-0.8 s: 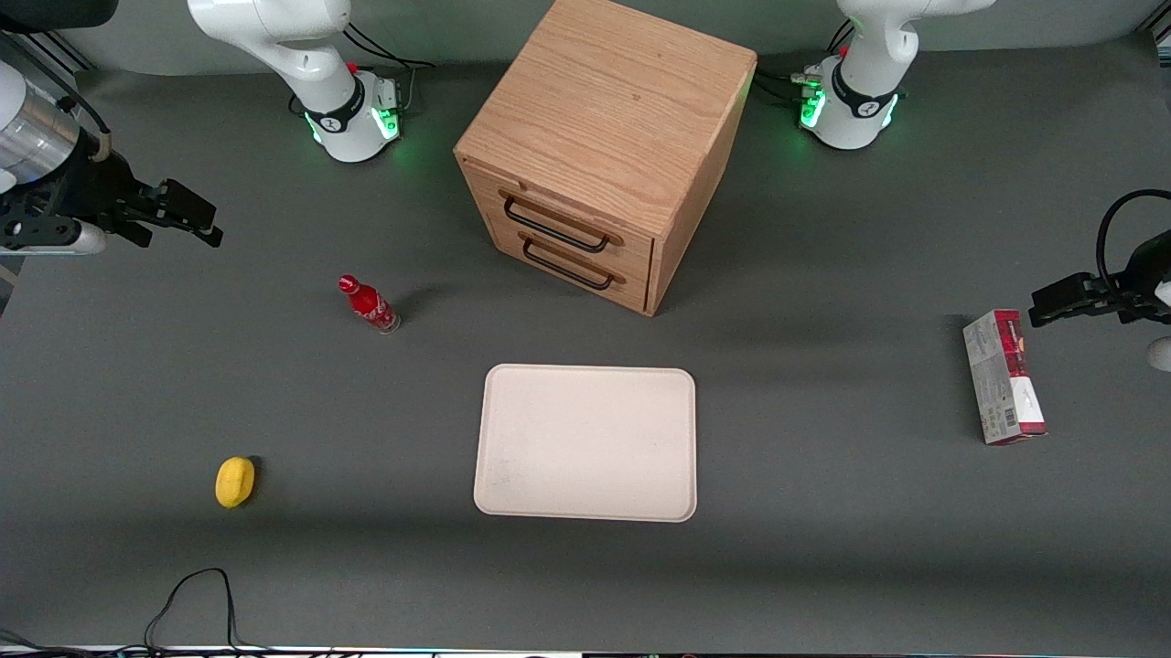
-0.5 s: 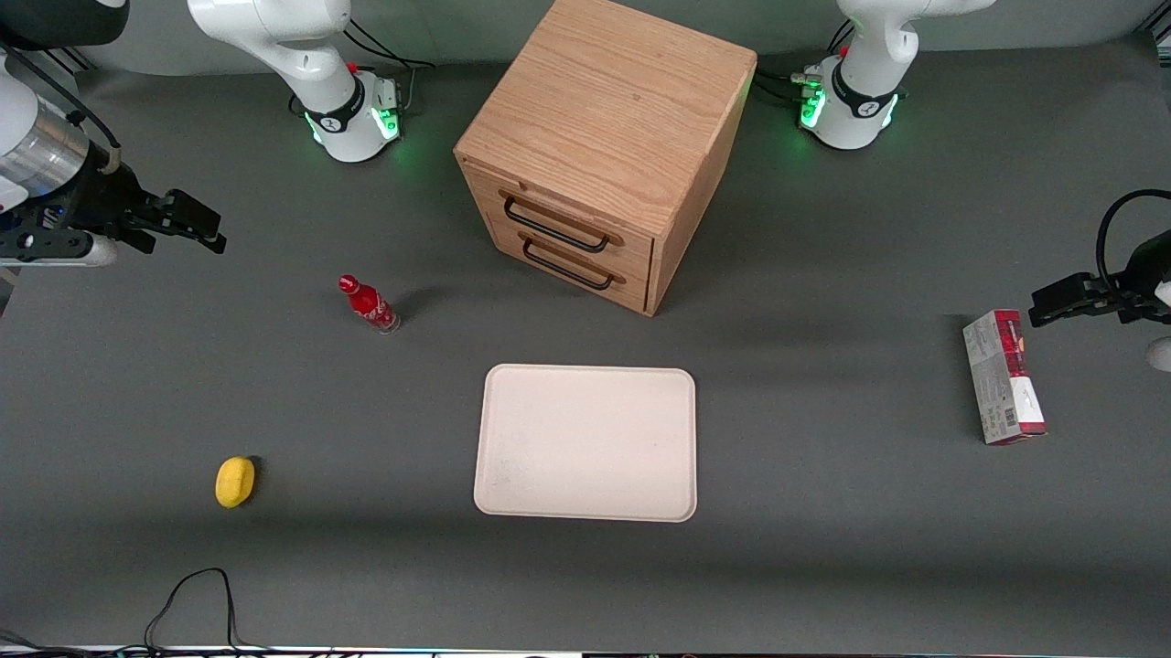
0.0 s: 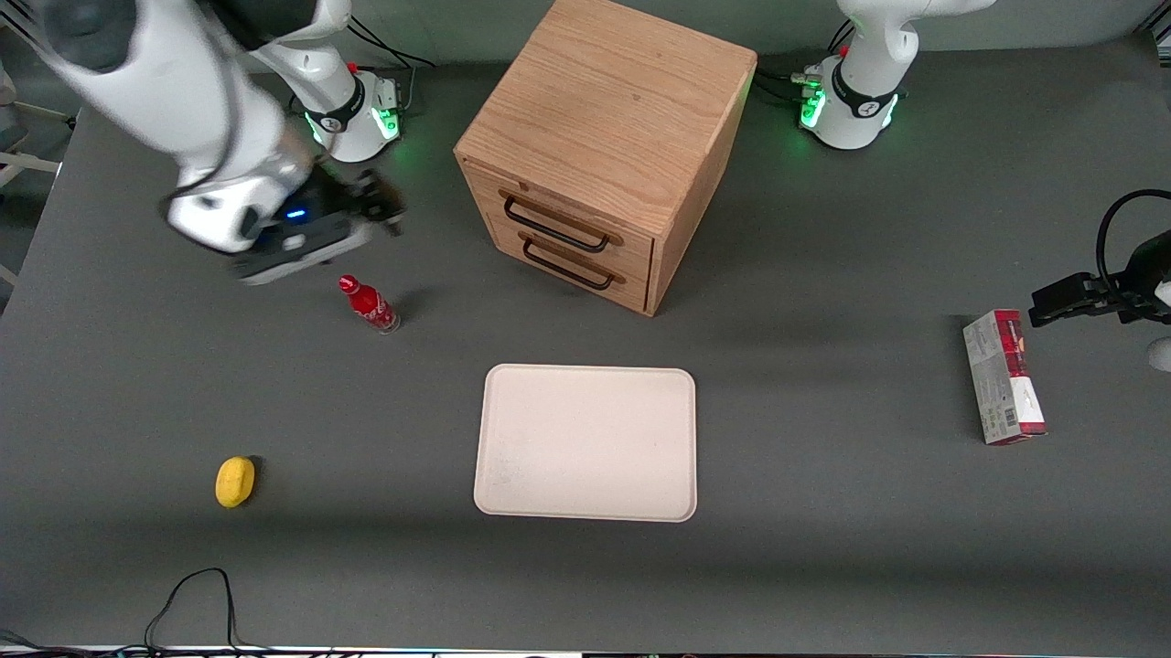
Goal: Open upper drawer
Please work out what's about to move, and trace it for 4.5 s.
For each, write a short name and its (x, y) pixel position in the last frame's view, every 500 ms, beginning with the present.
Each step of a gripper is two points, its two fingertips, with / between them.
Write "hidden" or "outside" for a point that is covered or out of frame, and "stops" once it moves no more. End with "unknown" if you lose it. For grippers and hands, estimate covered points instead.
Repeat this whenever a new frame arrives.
wooden upper drawer with black handle: (593, 159) (593, 159) (593, 159) (593, 159) (585, 174) (548, 238) (527, 276) (521, 285) stops
gripper: (331, 257)/(396, 230) (469, 220)/(503, 162) (507, 253)/(532, 197) (526, 279)/(551, 228) (521, 304)/(546, 254) (478, 376)/(506, 325) (436, 417)/(469, 364) (317, 448)/(370, 396) (174, 310)/(243, 293) (152, 229)/(221, 218)

